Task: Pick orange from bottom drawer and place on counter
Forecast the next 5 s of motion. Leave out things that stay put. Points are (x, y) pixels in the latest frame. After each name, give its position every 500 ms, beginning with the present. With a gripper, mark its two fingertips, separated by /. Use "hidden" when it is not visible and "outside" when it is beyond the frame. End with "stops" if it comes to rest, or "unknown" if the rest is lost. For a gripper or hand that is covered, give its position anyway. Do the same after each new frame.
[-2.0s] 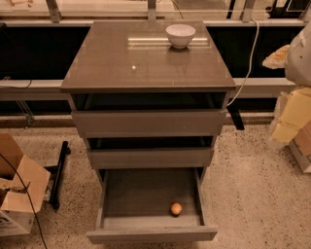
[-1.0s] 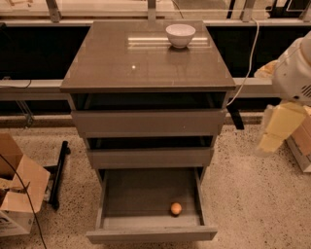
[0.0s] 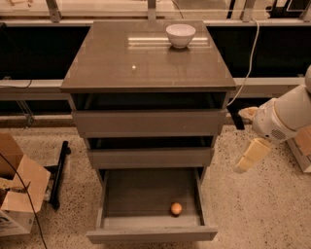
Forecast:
robot gripper with yellow fingers: (238, 170)/(240, 113) (229, 177)/(238, 122) (223, 184)/(237, 136) (210, 189)/(225, 146) (197, 194)/(213, 155) (188, 199)/(204, 165) (183, 202)/(200, 168) (178, 203)/(195, 171) (174, 206)/(192, 175) (170, 208)/(189, 179) (164, 211)/(184, 184)

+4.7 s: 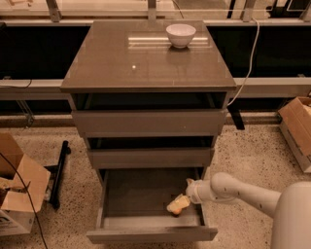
orange: (176, 209) (176, 209) (176, 209) (176, 209) (176, 209) (177, 207) (179, 203) (192, 181) (201, 159) (203, 128) (204, 111)
robot gripper with yellow fingers: (169, 209)/(188, 180) (164, 213)/(183, 187) (164, 215)/(182, 192) (166, 215)/(181, 197) (170, 212)/(177, 203) (171, 210)/(177, 203) (174, 207)/(179, 199) (188, 186)/(193, 176) (197, 164)/(202, 151) (198, 136)/(202, 119) (198, 119)/(202, 101)

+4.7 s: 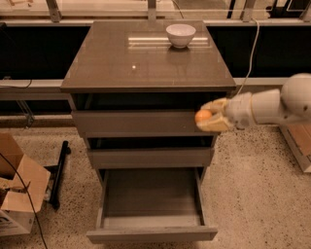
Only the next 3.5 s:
orange: (204, 118) (204, 108) (204, 98) (201, 87) (193, 74) (185, 61) (182, 60) (181, 63)
robot gripper with yellow fingers: (198, 126)/(202, 108) (198, 116)/(202, 98) (198, 106)/(203, 87) (195, 95)/(200, 76) (187, 82)/(193, 64) (179, 68)/(186, 52) (175, 67)/(186, 48) (174, 71)/(188, 49)

